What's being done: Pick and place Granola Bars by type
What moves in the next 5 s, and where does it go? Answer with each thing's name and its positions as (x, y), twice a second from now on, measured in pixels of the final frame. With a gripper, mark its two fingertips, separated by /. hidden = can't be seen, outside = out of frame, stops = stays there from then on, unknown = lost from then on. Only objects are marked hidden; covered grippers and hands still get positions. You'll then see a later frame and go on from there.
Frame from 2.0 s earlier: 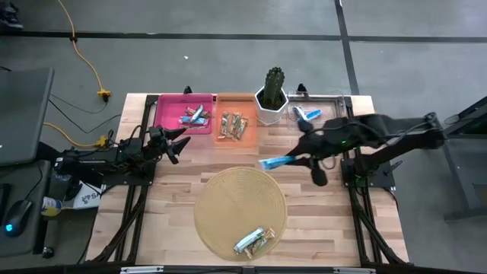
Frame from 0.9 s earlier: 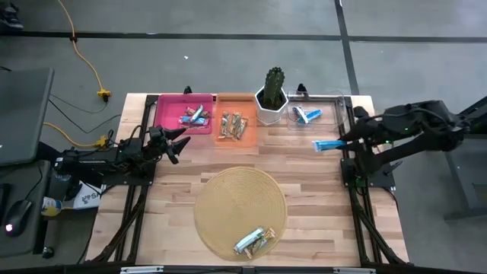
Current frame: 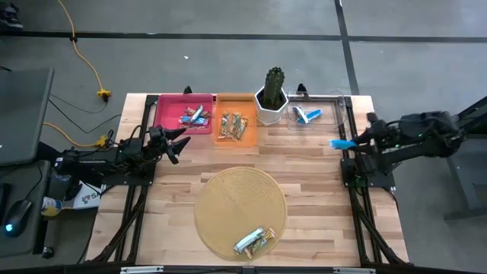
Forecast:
blue granola bar: (344, 145) (317, 141) (323, 109) (320, 98) (309, 102) (309, 106) (307, 111) stops
robot's right gripper: (347, 148)/(347, 145) (321, 147)/(322, 144) (322, 118)/(324, 117) (318, 108)/(321, 108) (309, 109)/(311, 109) (310, 111)/(313, 112) (306, 111)/(310, 111) (300, 101)/(305, 100) (310, 92)/(312, 87) (328, 104)/(327, 96) (310, 121)/(306, 111)

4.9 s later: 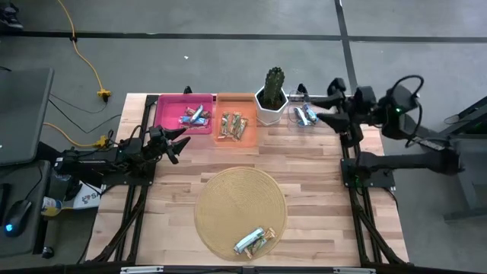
robot's right gripper: (315, 115)/(312, 104) (290, 161)/(283, 150) (269, 216)/(263, 204) (271, 250)/(265, 239) (272, 245)/(268, 235) (273, 242)/(268, 231) (272, 242)/(267, 230) (271, 241)/(266, 229) (270, 241)/(266, 230) (271, 239)/(268, 231) (272, 237)/(270, 231)

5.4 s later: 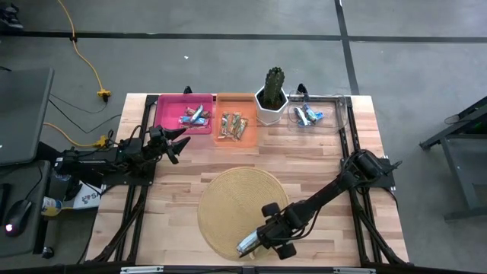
gold granola bar: (260, 244) (252, 250) (217, 239) (197, 167) (202, 118) (220, 106) (225, 109) (229, 114) (231, 120) (231, 123) hidden
robot's right gripper: (272, 239)/(270, 233) (264, 247)/(262, 240) (234, 239)/(233, 231) (203, 177)/(206, 170) (206, 129)/(212, 127) (217, 121)/(221, 123) (222, 120)/(225, 122) (229, 124)/(232, 125) (231, 127)/(236, 129) (223, 128)/(231, 129) (199, 130)/(203, 126)

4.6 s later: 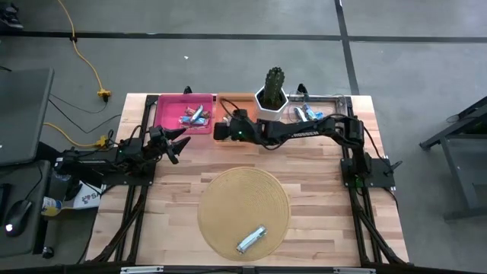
robot's right gripper: (217, 127)/(224, 128) (200, 132)/(202, 127) (232, 166)/(229, 155) (257, 215)/(253, 201) (253, 241)/(248, 228) (258, 246)/(252, 235) (262, 242)/(256, 231) (260, 239)/(254, 227) (260, 239)/(253, 228) stops

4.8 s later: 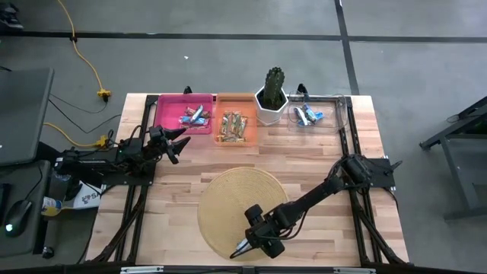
silver and pale blue granola bar: (251, 240) (252, 240) (252, 241) (253, 241) (249, 240) (246, 240) (240, 237) (217, 229) (204, 208) (212, 161) (227, 122)
robot's right gripper: (260, 242)/(253, 231) (259, 240)/(254, 231) (259, 238)/(256, 233) (259, 240)/(257, 234) (256, 239)/(253, 234) (254, 237)/(252, 232) (251, 240)/(248, 234) (224, 244)/(222, 239) (206, 223)/(203, 218) (208, 172)/(208, 165) (226, 121)/(231, 119)

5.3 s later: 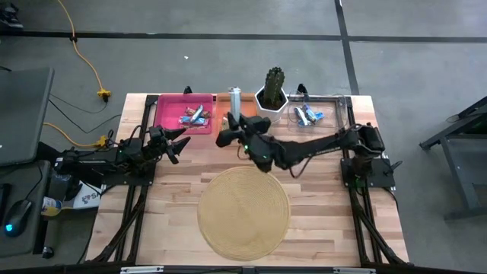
silver and pale blue granola bar: (235, 104) (236, 111) (238, 117) (239, 122) (238, 126) (237, 129) stops
robot's right gripper: (231, 112)/(235, 111) (228, 112)/(232, 112) (232, 126)/(236, 126) (236, 128)/(240, 128) (236, 129)/(242, 130) (225, 129)/(234, 128) (200, 145)/(201, 142) (203, 162)/(202, 161) (232, 165)/(232, 165) (287, 155)/(287, 154) (327, 143)/(327, 143)

